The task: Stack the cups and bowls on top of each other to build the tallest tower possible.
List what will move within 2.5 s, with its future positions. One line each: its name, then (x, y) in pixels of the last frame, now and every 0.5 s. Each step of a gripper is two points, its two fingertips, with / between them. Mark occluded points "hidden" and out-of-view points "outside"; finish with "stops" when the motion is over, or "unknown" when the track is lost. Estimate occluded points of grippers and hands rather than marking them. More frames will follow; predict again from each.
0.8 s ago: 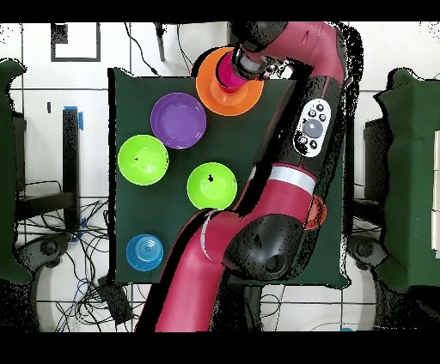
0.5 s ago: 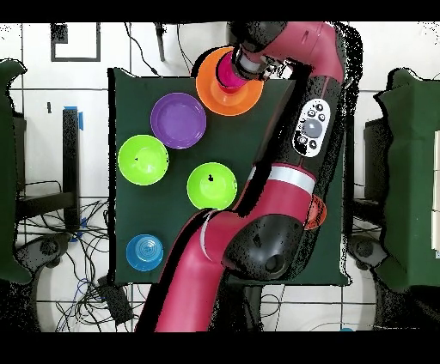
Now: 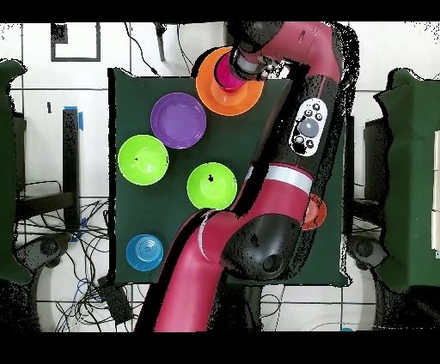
gripper: (249, 75)/(249, 75) (248, 76)/(249, 76) (243, 74)/(255, 80) (243, 74)/(255, 80) (243, 70)/(256, 77) (241, 63)/(256, 71)

